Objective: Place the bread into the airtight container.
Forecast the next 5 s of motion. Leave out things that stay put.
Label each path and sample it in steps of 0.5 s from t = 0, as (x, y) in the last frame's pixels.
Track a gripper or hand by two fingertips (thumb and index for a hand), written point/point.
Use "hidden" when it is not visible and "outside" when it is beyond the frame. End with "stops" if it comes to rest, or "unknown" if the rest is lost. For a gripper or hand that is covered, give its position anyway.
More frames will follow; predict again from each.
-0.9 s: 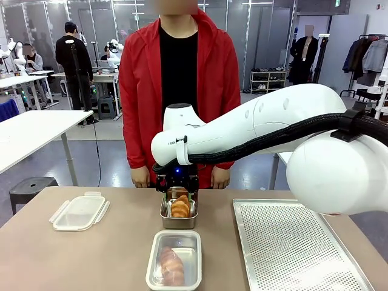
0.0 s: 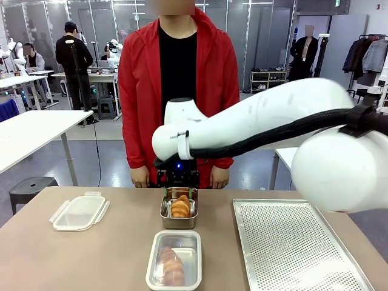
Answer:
translucent plastic lid: (80, 212) (80, 212) (80, 212) (122, 198) (181, 198) (179, 202) stops
human hand on the left: (149, 185)/(144, 189) (134, 191)/(126, 195) (120, 198)/(107, 201) (130, 177)/(119, 183) (163, 190)/(154, 197) (165, 195)/(154, 200) (164, 196)/(158, 203) (162, 197)/(158, 204) (160, 197)/(157, 205) (144, 189)/(141, 195) (128, 181)/(125, 185)
human hand on the right: (211, 185)/(215, 190) (200, 178)/(201, 183) (189, 170)/(186, 177) (191, 170)/(189, 177) (198, 194)/(208, 200) (195, 196)/(205, 205) (194, 192)/(201, 205) (189, 184)/(194, 194) (184, 175)/(188, 184) outside outside
robot's right gripper: (189, 196)/(167, 195) (212, 165)/(188, 165) (286, 147)/(267, 151) outside/(371, 115) stops

